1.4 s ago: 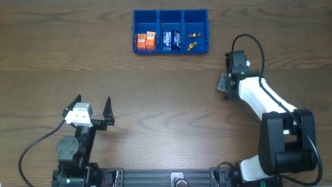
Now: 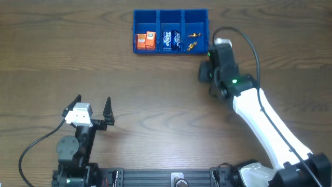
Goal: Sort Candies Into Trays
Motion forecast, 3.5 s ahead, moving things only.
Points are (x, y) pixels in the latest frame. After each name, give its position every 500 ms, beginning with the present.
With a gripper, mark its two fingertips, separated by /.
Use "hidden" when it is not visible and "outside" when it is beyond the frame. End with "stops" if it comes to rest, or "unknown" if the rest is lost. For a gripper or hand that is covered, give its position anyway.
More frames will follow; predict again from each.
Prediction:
robot's right gripper: (206, 61)/(209, 62) (196, 18)/(199, 18) (188, 23)/(202, 24) (207, 17)/(236, 20) (242, 80)/(271, 83) (228, 94)/(255, 92) stops

